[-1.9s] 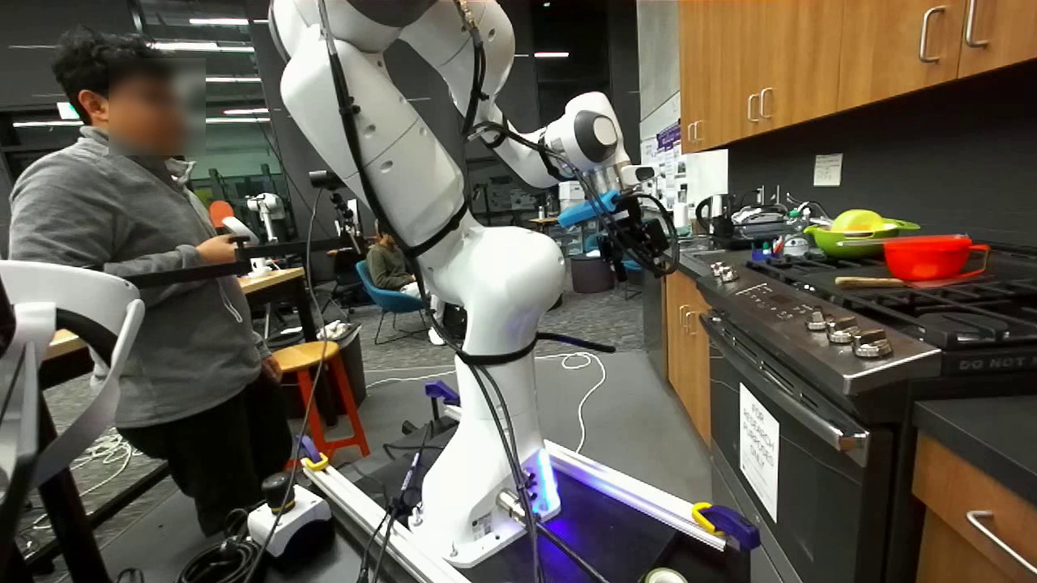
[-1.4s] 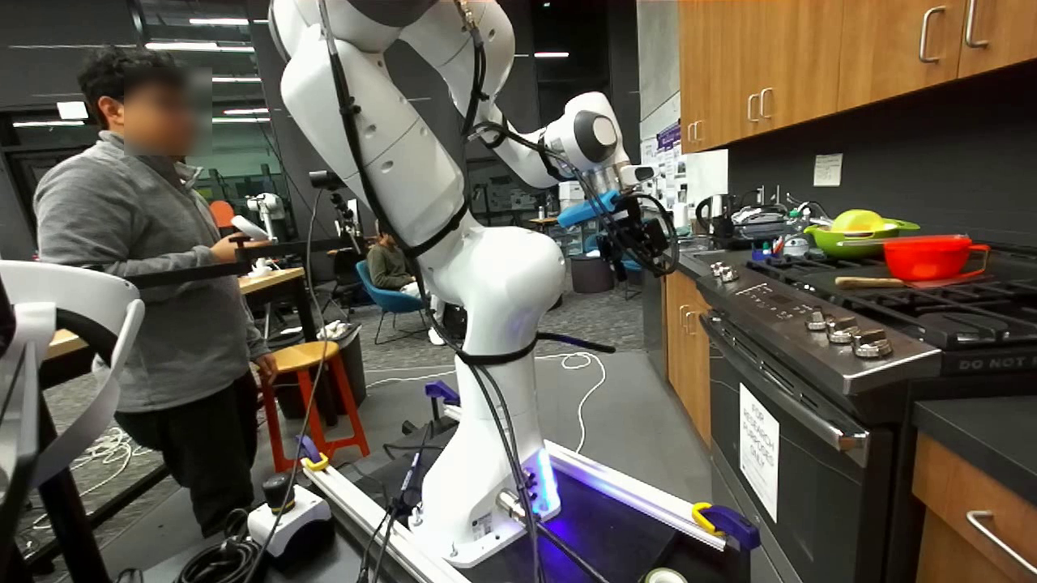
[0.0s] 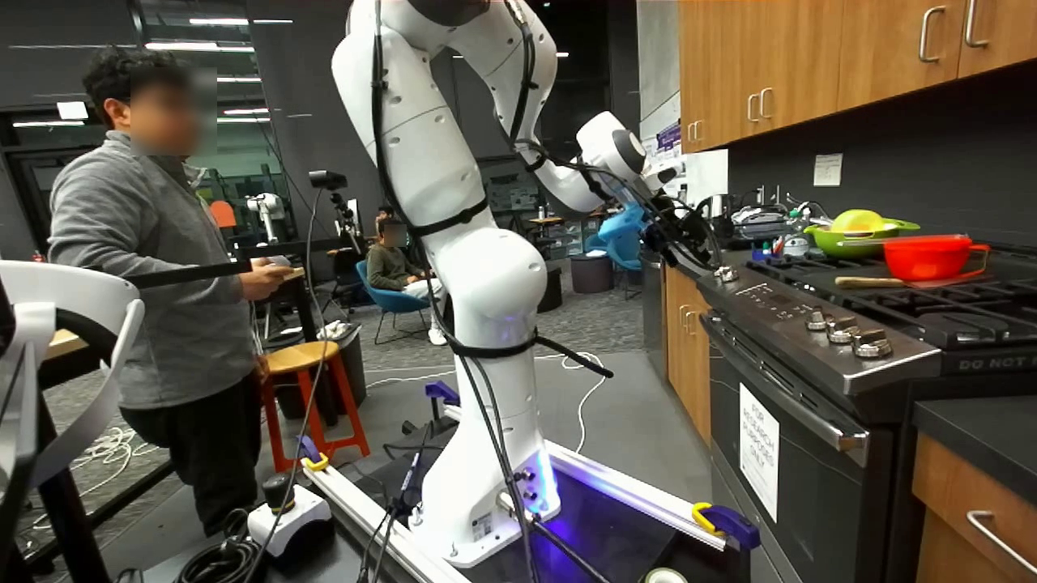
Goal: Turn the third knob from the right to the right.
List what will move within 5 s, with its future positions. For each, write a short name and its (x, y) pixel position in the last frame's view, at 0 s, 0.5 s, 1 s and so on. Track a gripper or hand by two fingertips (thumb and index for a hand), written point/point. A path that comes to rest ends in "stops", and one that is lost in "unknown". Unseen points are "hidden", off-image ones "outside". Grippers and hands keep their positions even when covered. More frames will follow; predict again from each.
human hand on the left: (285, 266)/(301, 272) (287, 269)/(303, 274) (298, 281)/(320, 289) (300, 283)/(323, 293) (302, 286)/(326, 297) (306, 290)/(328, 303) (310, 295)/(330, 310) (313, 300)/(332, 316) (315, 306)/(335, 321) (317, 312)/(337, 326) (316, 318)/(336, 331)
gripper: (706, 260)/(676, 265) (726, 272)/(696, 278) (744, 268)/(713, 272) (760, 279)/(729, 284) (781, 282)/(748, 288) (802, 280)/(761, 288) (815, 277)/(768, 286) (811, 288)/(762, 298) (817, 289)/(767, 299) (817, 295)/(768, 305) (823, 299)/(773, 309)

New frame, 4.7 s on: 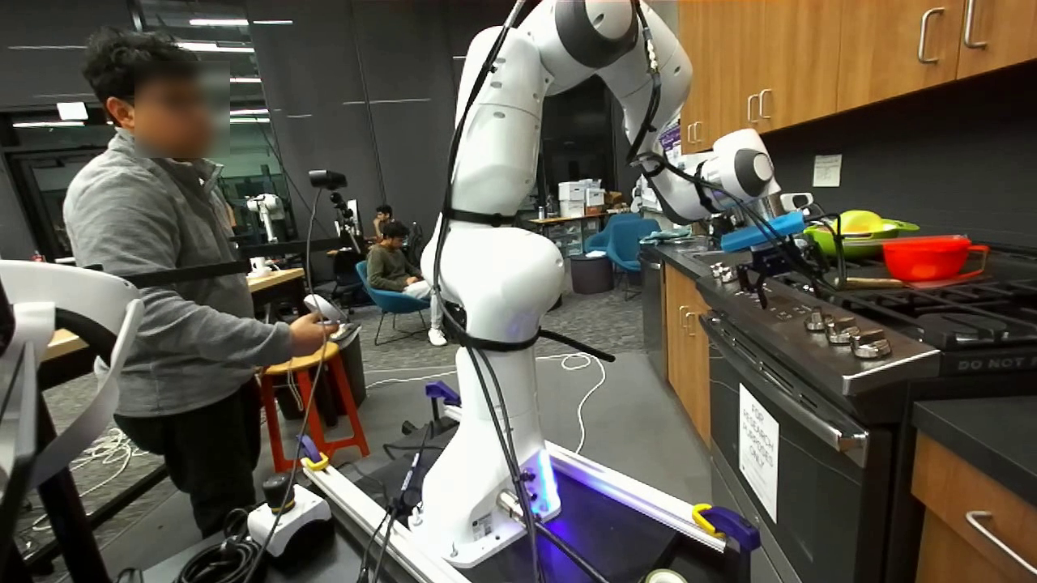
gripper: (818, 297)/(769, 307) (828, 299)/(777, 310) (836, 306)/(785, 316) (834, 309)/(783, 318) (827, 314)/(790, 320) (825, 316)/(789, 321) (832, 309)/(782, 317) (837, 300)/(787, 308) (844, 308)/(793, 316) (845, 309)/(805, 316) (831, 312)/(811, 315)

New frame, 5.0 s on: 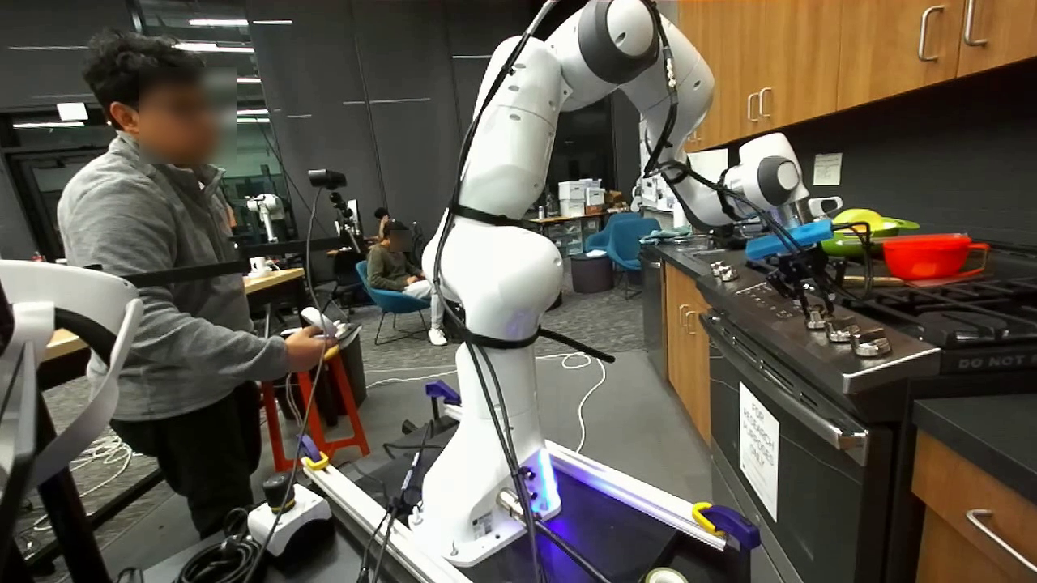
human hand on the left: (314, 327)/(334, 342) (302, 337)/(322, 351) (295, 334)/(319, 348) (293, 322)/(318, 338) (292, 316)/(318, 331) (287, 313)/(311, 331) (283, 301)/(308, 318) (280, 283)/(309, 298) (271, 248)/(298, 256) (255, 196)/(277, 197) (219, 161)/(242, 153)
gripper: (831, 312)/(811, 315) (825, 313)/(815, 314) (827, 314)/(818, 313) (826, 314)/(818, 312) (826, 314)/(819, 312) (825, 314)/(819, 312) (823, 314)/(819, 311) (822, 313)/(819, 311) (810, 312)/(804, 306) (813, 314)/(805, 307) (822, 306)/(808, 293)

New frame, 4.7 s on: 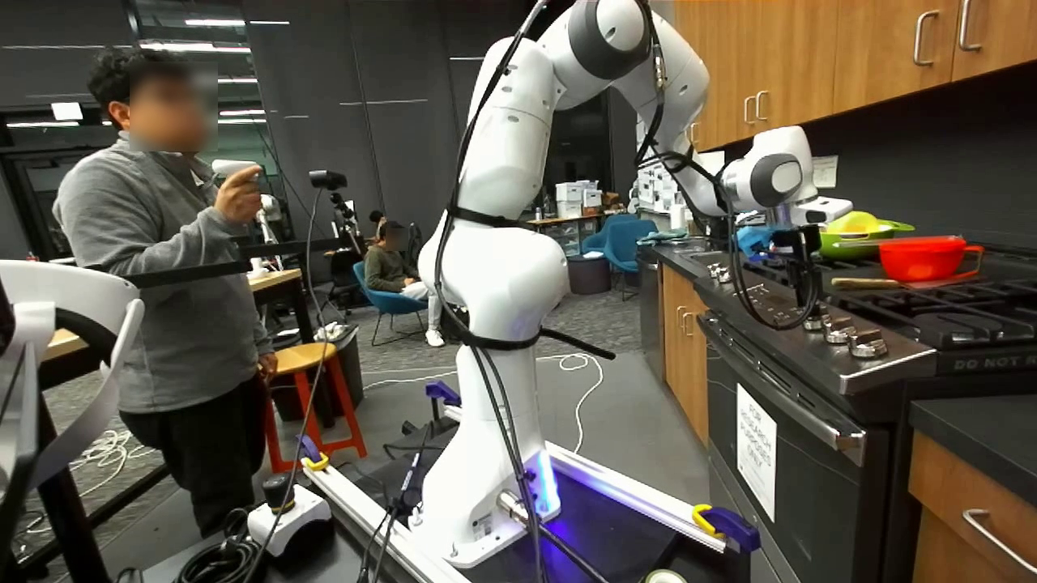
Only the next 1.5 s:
human hand on the left: (238, 172)/(259, 167) (202, 152)/(227, 143) (177, 147)/(201, 146) (163, 149)/(187, 144)
gripper: (814, 314)/(805, 305) (827, 297)/(809, 282) (822, 281)/(803, 263) (809, 272)/(790, 252)

